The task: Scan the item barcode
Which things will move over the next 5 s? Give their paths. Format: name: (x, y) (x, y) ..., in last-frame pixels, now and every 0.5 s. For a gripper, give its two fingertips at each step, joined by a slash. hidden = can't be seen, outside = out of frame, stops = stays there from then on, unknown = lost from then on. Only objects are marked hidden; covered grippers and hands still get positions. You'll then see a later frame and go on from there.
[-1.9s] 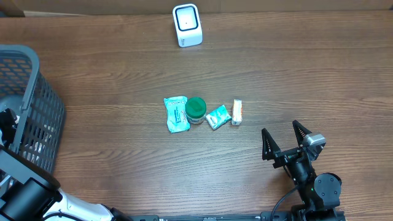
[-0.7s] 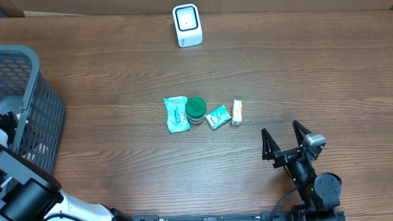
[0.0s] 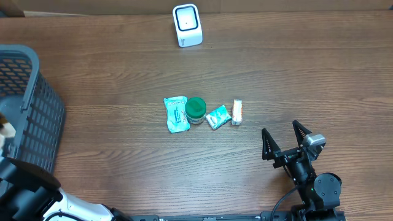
beige and brown snack pouch: (2, 131) hidden (49, 66) (114, 84) (129, 132) (139, 137) (145, 133) (150, 130) (154, 128) stops
robot's left gripper: outside outside (67, 60)/(67, 60) (125, 84)/(125, 84) (139, 112)/(140, 112) (145, 119)/(146, 119) (154, 111)/(154, 110) (158, 109)/(158, 109) (162, 108)/(162, 108) (164, 109)/(164, 109) (161, 110)/(164, 106)

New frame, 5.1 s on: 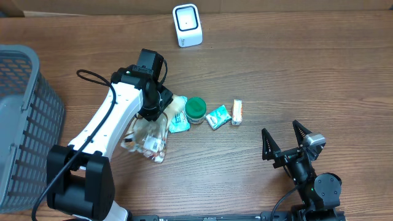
robot's left gripper: (158, 113)/(166, 103) (135, 92)/(149, 76) (50, 76)/(80, 53) (13, 88)/(48, 61) stops
robot's right gripper: (264, 130)/(293, 122) (264, 130)/(293, 122) (264, 130)/(293, 122) (264, 130)/(293, 122) (264, 130)/(293, 122) (264, 130)/(293, 122) (264, 130)/(293, 122) (257, 135)/(282, 124) (239, 136)/(255, 129) (198, 142)/(212, 144) (166, 134)/(188, 139)

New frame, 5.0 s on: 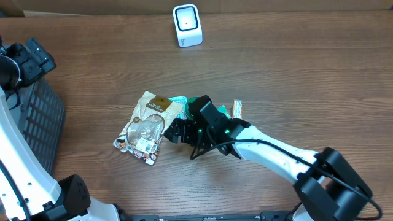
beige and brown snack pouch: (148, 127) (147, 127) (144, 127) (140, 125) (143, 125) (171, 113) (232, 103) (263, 106) (259, 113) (255, 120) (253, 123)
small teal tissue pack: (218, 117) (218, 117) (220, 117) (220, 117) (220, 117) (220, 117) (220, 117) (219, 116) (218, 113) (216, 110) (216, 109)
small orange tissue pack: (237, 112) (237, 112) (238, 112) (238, 112) (238, 112) hidden (238, 112) (237, 110) (236, 105) (235, 100) (235, 98)
robot's right gripper: (166, 134)/(188, 139) (150, 137)/(172, 141) (142, 135)/(161, 140) (141, 129)/(157, 132) (156, 133)/(156, 133) (167, 118)/(167, 118) (251, 95)/(251, 95) (275, 110)/(275, 110) (269, 127)/(269, 127) (234, 146)/(245, 151) (276, 109)/(295, 120)

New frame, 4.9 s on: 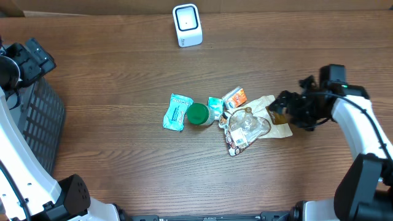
beige and brown snack pouch: (253, 123) (244, 127) (224, 136) (222, 139) (222, 137) (222, 134) (221, 134) (219, 107) (243, 70) (241, 53) (219, 16)
green-lidded jar: (200, 115) (199, 114) (195, 112) (195, 112) (195, 112) (195, 112) (195, 112) stops
robot's right gripper: (269, 109)/(289, 120) (262, 117)/(280, 126) (238, 119)/(250, 122) (233, 122)/(254, 120) (229, 134)/(253, 130) (232, 130)/(243, 129) (234, 136)/(241, 135) (229, 104)/(235, 104) (267, 68)/(272, 72) (262, 71)/(267, 74) (242, 22)/(250, 22)

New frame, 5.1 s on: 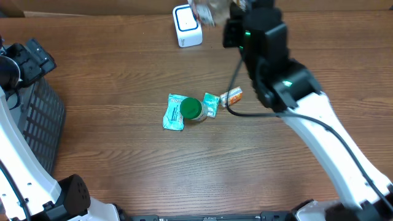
beige and brown snack pouch: (214, 6) hidden (187, 3) (190, 1) (154, 2) (261, 4) (282, 41) (304, 78) (321, 107) (322, 106) (324, 105)
robot's right gripper: (232, 4)/(240, 4) outside (192, 8)/(196, 4) outside (174, 11)/(181, 7) (290, 4)/(295, 7) (341, 68)/(343, 75) (341, 95)/(344, 124) (319, 89)/(333, 114) (260, 113)/(283, 127) (250, 120)/(274, 131)

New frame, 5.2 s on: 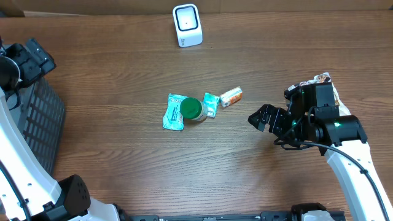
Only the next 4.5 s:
small orange tissue pack: (231, 97) (231, 97) (231, 97) (232, 98) (235, 104) (239, 109) (235, 106) (231, 108) (230, 109) (228, 112)
robot's right gripper: (250, 120)/(274, 131) (251, 120)/(273, 129) (229, 118)/(255, 123) (224, 73)/(243, 78) (209, 94)/(224, 101) (251, 100)/(263, 106) (248, 112)/(249, 113) (237, 101)/(246, 105) (235, 108)/(244, 112) (235, 117)/(235, 117)

